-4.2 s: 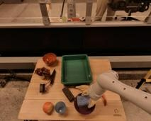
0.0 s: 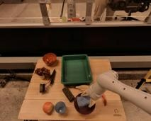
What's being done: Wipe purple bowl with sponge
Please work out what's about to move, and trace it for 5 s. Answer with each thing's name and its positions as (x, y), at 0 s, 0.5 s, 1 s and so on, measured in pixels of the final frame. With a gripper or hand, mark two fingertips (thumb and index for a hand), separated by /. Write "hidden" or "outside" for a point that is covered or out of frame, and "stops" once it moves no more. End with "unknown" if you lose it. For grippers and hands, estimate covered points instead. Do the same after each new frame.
blue sponge: (84, 101) (83, 102) (82, 103) (81, 104) (83, 106) (83, 105) (81, 104) (80, 106) (82, 109) (83, 106) (79, 106)
purple bowl: (85, 104) (85, 104) (84, 104) (84, 103) (84, 104) (84, 104) (84, 104) (84, 104) (84, 105) (85, 108) (84, 107)
human hand: outside outside outside outside outside (73, 7)/(74, 8) (64, 17)/(66, 19) (70, 11)/(72, 13) (79, 4)/(80, 4) outside (93, 2)/(94, 4)
robot's right gripper: (86, 99)/(85, 98) (86, 100)/(85, 99) (85, 100)/(84, 99) (83, 101)/(82, 100) (85, 104)/(84, 103) (85, 102)/(85, 101) (83, 100)/(82, 100) (81, 104)/(80, 104) (86, 107)/(85, 107) (86, 103)/(85, 102) (80, 103)/(80, 103)

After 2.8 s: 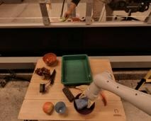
blue sponge: (82, 103) (80, 104) (81, 110) (84, 107) (81, 106) (79, 108) (83, 112) (83, 108) (80, 106) (79, 109) (82, 111)
purple bowl: (84, 104) (84, 104) (84, 104) (85, 107) stops
human hand: (64, 17)/(66, 19) (64, 16)/(66, 19) (79, 4)/(80, 4) outside (93, 2)/(94, 4) (95, 3)/(96, 4) (104, 3)/(106, 4) (100, 2)/(102, 4) (99, 2)/(100, 3) (106, 2)/(108, 4) outside
robot's right gripper: (84, 101)/(83, 100) (81, 102)/(81, 101) (84, 107)/(83, 106) (87, 105)/(87, 104) (82, 102)/(81, 102) (81, 107)/(80, 106) (86, 109)/(85, 108) (85, 104)/(84, 104) (82, 103)/(81, 102) (80, 107)/(79, 107) (84, 110)/(83, 109)

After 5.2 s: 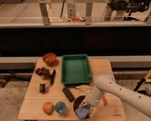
human hand: outside (98, 2)/(100, 4) (99, 2)/(101, 4) (102, 2)/(104, 3) (105, 1)/(107, 3) (104, 1)/(106, 2) (104, 1)/(106, 2) (104, 1)/(106, 2) outside outside outside

